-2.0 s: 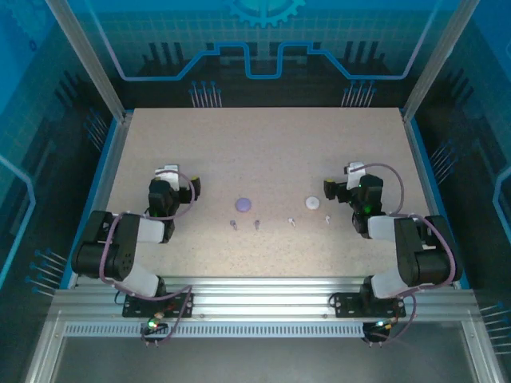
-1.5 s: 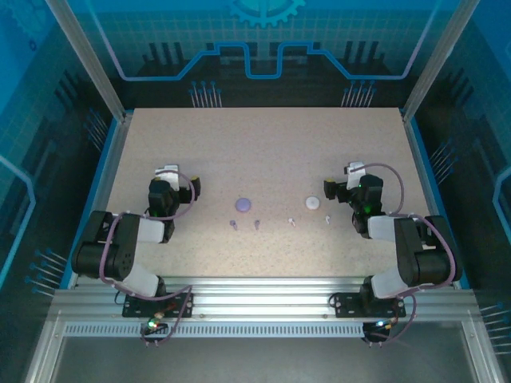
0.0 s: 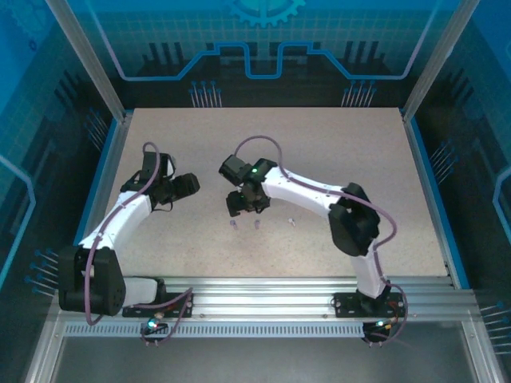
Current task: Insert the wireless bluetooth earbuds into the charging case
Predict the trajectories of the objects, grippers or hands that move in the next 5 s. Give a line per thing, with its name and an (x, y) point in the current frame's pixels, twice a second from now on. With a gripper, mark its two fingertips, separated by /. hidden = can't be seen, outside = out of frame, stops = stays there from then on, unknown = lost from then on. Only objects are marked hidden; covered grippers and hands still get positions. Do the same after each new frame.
robot's left gripper: (175, 193)/(194, 186) (175, 195)/(194, 187) (176, 196)/(194, 188) (176, 196)/(194, 189) (192, 192)/(209, 189) (218, 196)/(229, 203) (230, 191)/(238, 201) (230, 186)/(239, 196) (226, 183)/(236, 194) stops
robot's right gripper: (237, 212)/(256, 207) (238, 212)/(255, 207) (235, 211)/(251, 207) (238, 209)/(250, 206) (236, 198)/(248, 197) (234, 180)/(245, 183) (229, 180)/(240, 184) (228, 177)/(238, 181) (231, 178)/(241, 182) (229, 179)/(239, 183) (228, 181)/(237, 184)

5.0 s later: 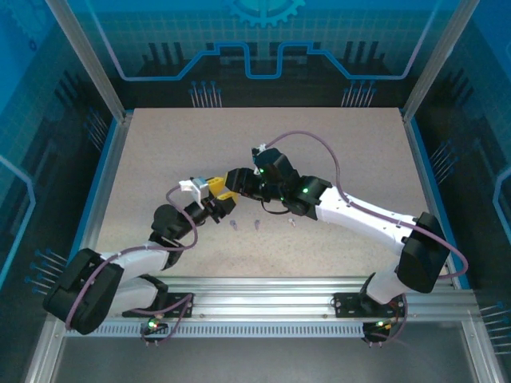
purple charging case: hidden hidden hidden (235, 179) (244, 181) (248, 182) (248, 182) (247, 180) (248, 179) (247, 171) (248, 165)
robot's left gripper: (227, 181)/(236, 190) (228, 180)/(235, 187) (230, 182)/(234, 185) (231, 182)/(235, 186) (243, 184)/(245, 187) (245, 185)/(247, 189) (245, 185)/(247, 188) (244, 183)/(245, 187) (246, 182)/(247, 186) (246, 179)/(247, 182) (245, 170)/(246, 172)
robot's right gripper: (228, 181)/(237, 184) (227, 182)/(237, 186) (224, 181)/(240, 185) (247, 174)/(265, 171) (263, 194)/(271, 178) (256, 186)/(262, 173) (255, 183)/(261, 171) (256, 175)/(265, 166) (270, 170)/(278, 162) (274, 182)/(279, 176) (269, 180)/(275, 182)

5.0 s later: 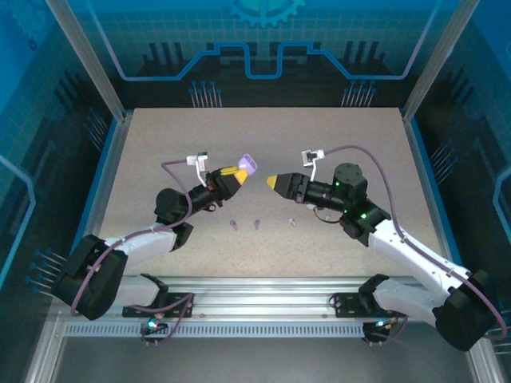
purple charging case: (248, 165) (248, 166) (253, 172) (254, 174) (255, 175) (254, 176) (254, 176) (258, 177) (270, 182) (268, 201) (259, 214)
robot's left gripper: (245, 170)/(246, 172) (245, 170)/(246, 173) (250, 176)/(250, 180) (252, 179)/(252, 182) (252, 179)/(252, 182) (252, 179)/(252, 183) (252, 175)/(251, 185) (251, 176)/(253, 187) (245, 183)/(253, 199) (246, 205)/(249, 222) (248, 207)/(249, 226)
robot's right gripper: (269, 181)/(275, 183) (268, 163)/(272, 163) (269, 170)/(267, 163) (265, 169)/(263, 164) (261, 173)/(259, 170) (260, 173)/(259, 171) (259, 173)/(258, 172) (263, 173)/(263, 172) (278, 178)/(279, 176) (274, 195)/(274, 192) (261, 211)/(262, 208)

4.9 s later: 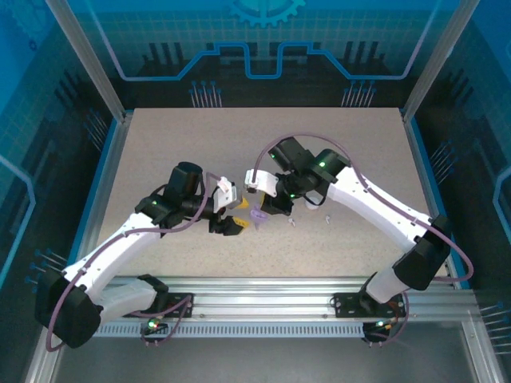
purple charging case: (259, 214) (256, 215) (256, 215) (256, 215) (256, 214) (255, 213) (255, 213) (255, 212) (255, 210) (254, 209) (246, 201)
robot's left gripper: (248, 207)/(249, 225) (250, 211)/(251, 227) (251, 214)/(251, 225) (252, 213)/(252, 227) (252, 212)/(253, 225) (254, 210)/(255, 224) (252, 206)/(254, 225) (252, 204)/(254, 223) (252, 207)/(254, 219) (253, 210)/(253, 217) (248, 208)/(249, 213)
robot's right gripper: (263, 209)/(263, 206) (259, 211)/(260, 208) (259, 209)/(259, 207) (258, 208)/(259, 206) (259, 208)/(259, 205) (256, 207)/(257, 204) (259, 205)/(259, 203) (260, 205)/(260, 202) (260, 204)/(260, 202) (260, 207)/(260, 199) (261, 205)/(264, 189)

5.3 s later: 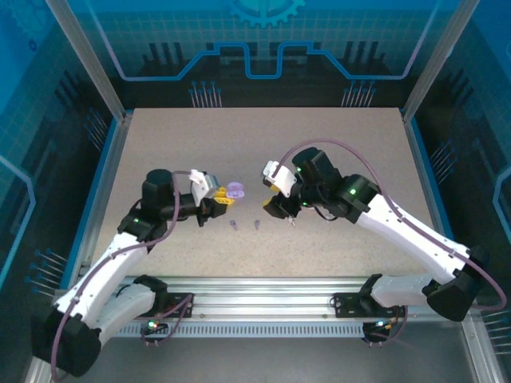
purple charging case: (235, 191) (211, 185) (207, 184) (207, 184) (207, 184) (207, 184) (212, 185) (227, 184) (239, 184) (244, 186) (244, 186)
purple earbud: (233, 224) (233, 224) (233, 224) (233, 224) hidden hidden hidden hidden hidden hidden (239, 184)
robot's left gripper: (231, 196)/(233, 201) (208, 190)/(212, 194) (203, 190)/(207, 193) (204, 190)/(208, 193) (204, 190)/(208, 193) (204, 190)/(208, 194) (207, 191)/(211, 195) (219, 188)/(222, 192) (238, 191)/(241, 195) stops
robot's right gripper: (265, 205)/(272, 191) (247, 216)/(255, 212) (234, 216)/(239, 214) (232, 223)/(237, 220) (233, 224)/(236, 222) (232, 225)/(235, 223) (235, 224)/(237, 223) (245, 201)/(247, 199) (265, 168)/(268, 167) (249, 171)/(251, 168) (240, 180)/(241, 177)

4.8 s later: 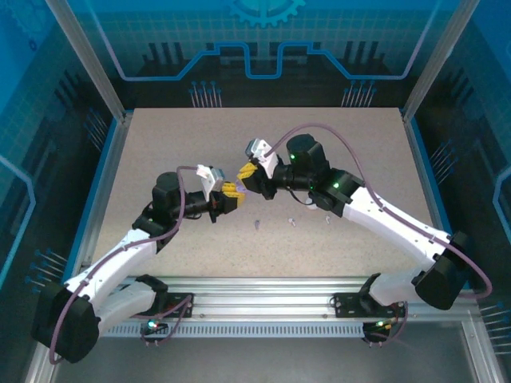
purple charging case: (244, 186) (244, 186) (244, 186) (243, 186) (243, 186) (242, 186) (228, 182) (216, 184) stops
purple earbud: hidden (239, 185) (239, 186) (240, 186) (240, 187) (239, 188) (224, 184) (213, 188) stops
robot's left gripper: (242, 191)/(244, 195) (242, 191)/(244, 195) (242, 191)/(244, 195) (242, 191)/(244, 195) (242, 191)/(244, 195) (240, 191)/(243, 195) (225, 188)/(228, 192) (213, 191)/(217, 194) stops
robot's right gripper: (240, 177)/(241, 174) (241, 183)/(242, 179) (241, 182)/(242, 179) (241, 187)/(243, 183) (239, 193)/(243, 182) (250, 183)/(256, 174) (268, 195)/(275, 192) (260, 210)/(269, 208) (254, 215)/(262, 214) (253, 221)/(260, 220) (254, 224)/(260, 223)

